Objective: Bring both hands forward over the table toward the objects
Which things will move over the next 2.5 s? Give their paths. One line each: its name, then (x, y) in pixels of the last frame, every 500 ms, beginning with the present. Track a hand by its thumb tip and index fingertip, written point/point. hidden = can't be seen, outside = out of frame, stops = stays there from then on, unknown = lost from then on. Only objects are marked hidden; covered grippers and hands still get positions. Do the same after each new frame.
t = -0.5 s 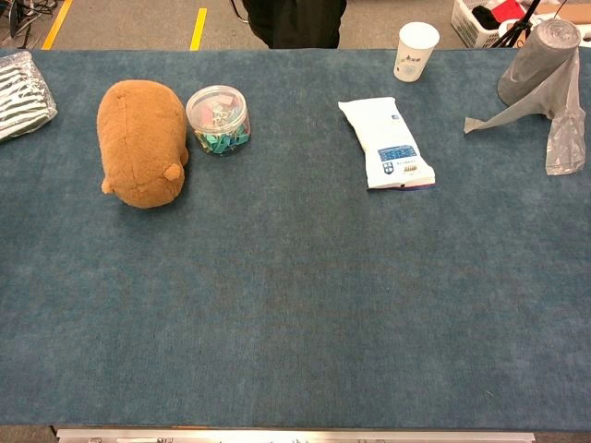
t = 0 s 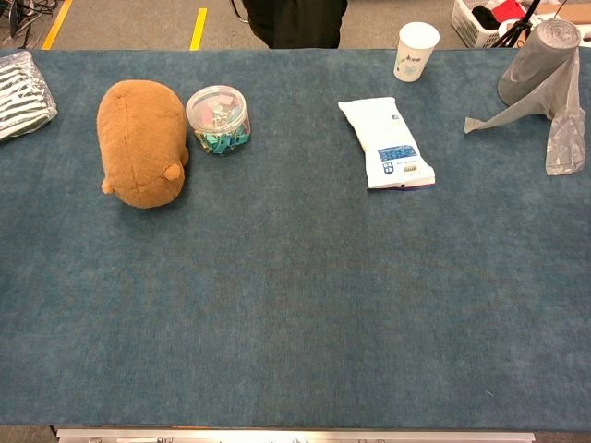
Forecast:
left robot hand: outside (0, 102)/(18, 170) (0, 103)/(3, 148) (0, 91)/(0, 159) (0, 75)/(0, 156) (0, 69)/(0, 153)
right robot hand: outside (555, 94)/(507, 167) (420, 118)/(459, 169) (392, 93)/(430, 184) (423, 58)/(441, 173) (440, 44)/(450, 168)

